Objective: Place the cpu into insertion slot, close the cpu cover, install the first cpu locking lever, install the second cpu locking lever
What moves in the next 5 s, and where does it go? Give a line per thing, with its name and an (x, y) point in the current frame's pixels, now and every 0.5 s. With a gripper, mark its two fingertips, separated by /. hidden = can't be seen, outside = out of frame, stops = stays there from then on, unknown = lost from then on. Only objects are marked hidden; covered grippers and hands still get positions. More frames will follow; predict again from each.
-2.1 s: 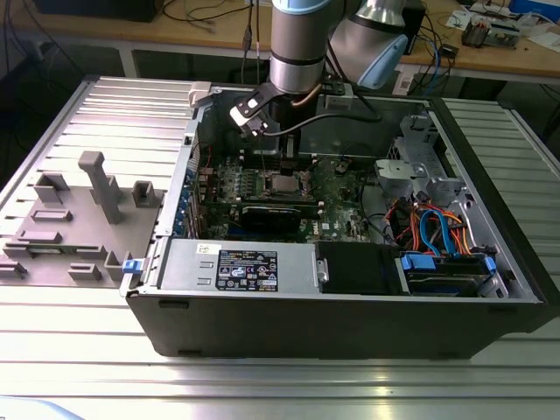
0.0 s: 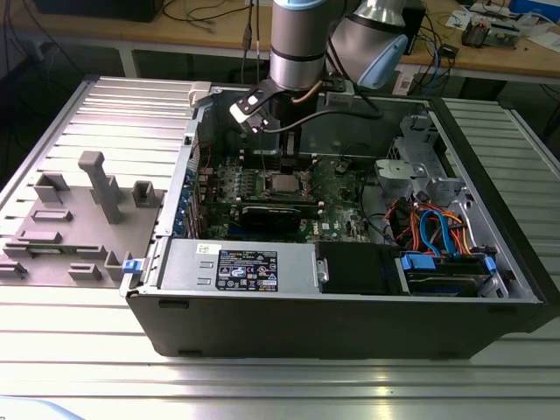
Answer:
gripper: (286, 172)/(286, 171) (286, 170)/(286, 170) (286, 170)/(286, 170) (286, 170)/(286, 170) (286, 170)/(286, 170) (286, 169)/(286, 168) (286, 166)/(286, 165) (287, 161)/(287, 161) (287, 158)/(287, 158) (287, 154)/(287, 154) (287, 154)/(287, 153)

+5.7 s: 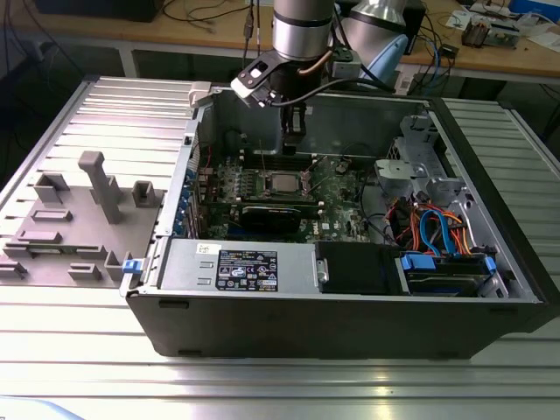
gripper: (287, 154)/(287, 153) (289, 154)/(289, 154) (293, 154)/(293, 154) (297, 154)/(297, 154) (302, 155)/(302, 155) (305, 156)/(305, 156) (309, 157)/(309, 157) (313, 158)/(313, 158) (317, 159)/(317, 159) (323, 160)/(323, 160) (330, 161)/(330, 161)

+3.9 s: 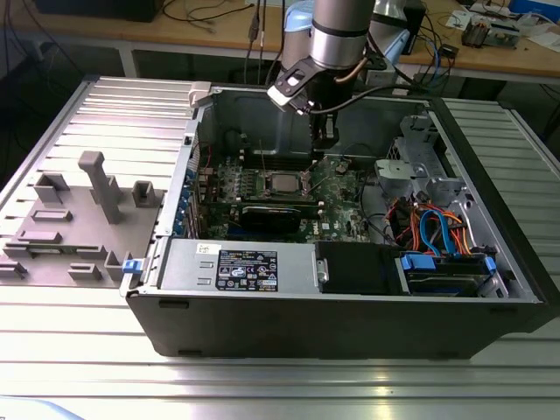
gripper: (316, 159)/(316, 159) (322, 160)/(322, 160) (328, 161)/(328, 160) (334, 161)/(334, 161) (339, 162)/(339, 162) (341, 165)/(341, 165) (340, 168)/(340, 167) (337, 168)/(337, 167) (335, 168)/(335, 167) stops

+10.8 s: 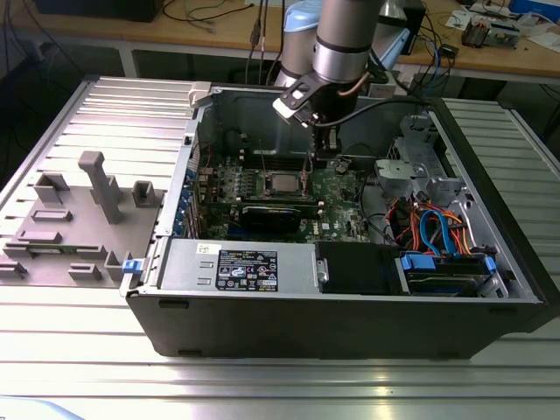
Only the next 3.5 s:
metal cpu socket cover: (307, 170) (295, 176) (286, 181) stops
gripper: (318, 167)/(318, 167) (315, 167)/(315, 167) (311, 168)/(311, 168) (297, 172)/(297, 172) (287, 174)/(287, 173) (273, 178)/(273, 178) (271, 181)/(271, 181) (276, 180)/(276, 179)

